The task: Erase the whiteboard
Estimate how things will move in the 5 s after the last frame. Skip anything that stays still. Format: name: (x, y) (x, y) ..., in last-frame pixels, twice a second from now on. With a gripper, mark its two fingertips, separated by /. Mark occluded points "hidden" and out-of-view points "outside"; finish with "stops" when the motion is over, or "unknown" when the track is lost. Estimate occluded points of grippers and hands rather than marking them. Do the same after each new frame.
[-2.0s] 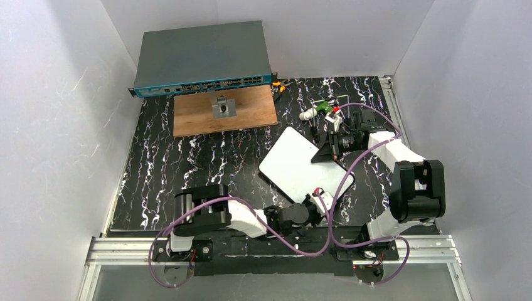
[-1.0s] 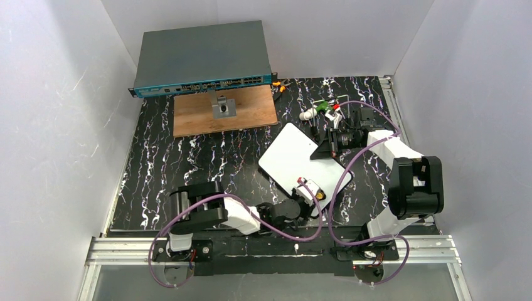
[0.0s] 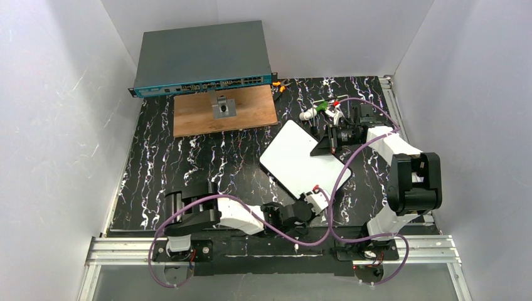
small black-rimmed whiteboard: (305, 165) (304, 164) (304, 164) (304, 164) (304, 164) (305, 164) (305, 164) (306, 164) (308, 163) (312, 166) (329, 148)
yellow bone-shaped eraser: hidden hidden hidden hidden hidden hidden hidden (325, 186) (310, 188) hidden (250, 187)
robot's left gripper: (313, 203)/(316, 207) (317, 189)/(320, 193) (310, 205)/(313, 210) (311, 203)/(313, 208) (319, 187)/(322, 191) (314, 212)/(316, 217) (323, 187)/(326, 191) (316, 187)/(319, 190) (287, 173)/(291, 175) (249, 175)/(253, 176) (236, 182)/(250, 185)
robot's right gripper: (310, 153)/(310, 153) (309, 153)/(309, 153) (310, 152)/(310, 152) (310, 152)/(310, 152) (310, 153)/(310, 153) (311, 152)/(311, 152) (311, 151)/(311, 151) (311, 151)/(311, 151) (312, 150)/(312, 150) (317, 154)/(317, 154) (334, 134)/(334, 134)

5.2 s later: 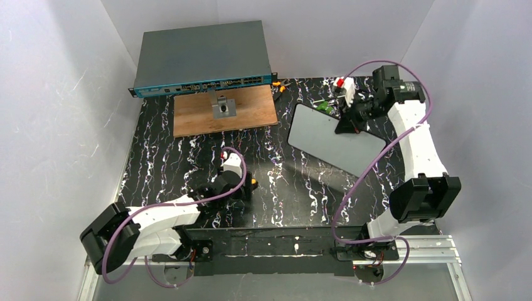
small black-rimmed whiteboard: (337, 140) (344, 120) (341, 109) (340, 108) (337, 116) (336, 115) (335, 109) (335, 103) (337, 100) (338, 101) (333, 101)
robot's left gripper: (235, 182)/(251, 185) (230, 180)/(252, 184) (252, 167)/(271, 180) (277, 130)/(290, 145) (288, 123)/(298, 138) (302, 124)/(306, 133) (303, 130)/(304, 132) (304, 132)/(305, 133) (312, 112)/(313, 113) (321, 108)/(322, 109) (314, 107)/(315, 108)
robot's right gripper: (336, 131)/(336, 131) (342, 115)/(342, 115) (340, 104)/(340, 104) (339, 103)/(339, 103) (336, 110)/(336, 110) (335, 111)/(335, 111) (334, 114)/(334, 112) (332, 102)/(336, 85) (338, 90)/(346, 71) (341, 112)/(349, 92) (338, 125)/(346, 109)

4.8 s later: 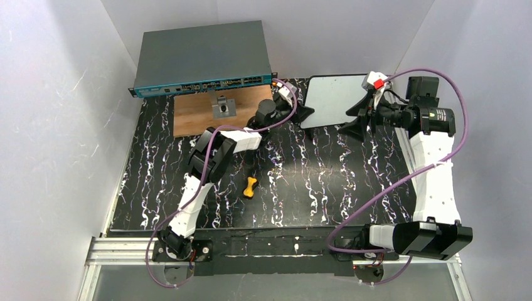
small black-rimmed whiteboard: (337, 101) (327, 102) (324, 103) (319, 106) (318, 107) (318, 109) (318, 111) (323, 121) (328, 127) (330, 120) (326, 113)
robot's left gripper: (312, 109)/(313, 109) (304, 116)/(304, 117) (300, 122)/(301, 122) (293, 124)/(294, 125) (290, 123)/(291, 124) (289, 122)/(290, 123) (290, 123)/(290, 124) (294, 135)/(294, 136) (299, 141)/(299, 142) (302, 125)/(302, 126) (295, 120)/(296, 120)
robot's right gripper: (338, 129)/(346, 113) (338, 142)/(346, 127) (342, 135)/(349, 119) (338, 147)/(344, 132) (337, 155)/(343, 143) (337, 156)/(343, 144) (337, 156)/(342, 144) (340, 154)/(346, 143) stops

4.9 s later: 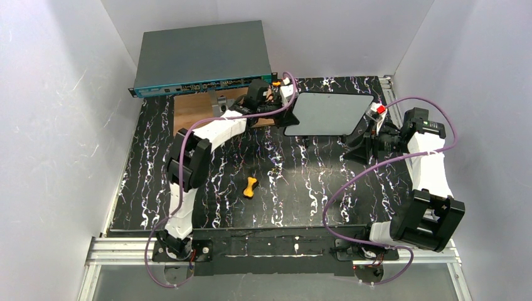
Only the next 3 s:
small black-rimmed whiteboard: (327, 114) (321, 110) (317, 108) (315, 109) stops
robot's left gripper: (298, 121)/(299, 122) (295, 119)/(295, 120) (290, 125)/(291, 127) (283, 123)/(292, 132) (272, 129)/(286, 138) (257, 139)/(273, 149) (208, 145)/(232, 152)
robot's right gripper: (343, 155)/(348, 144) (343, 156)/(349, 145) (343, 156)/(348, 145) (343, 156)/(348, 145) (343, 156)/(348, 145) (344, 158)/(351, 145) (356, 157)/(373, 147)

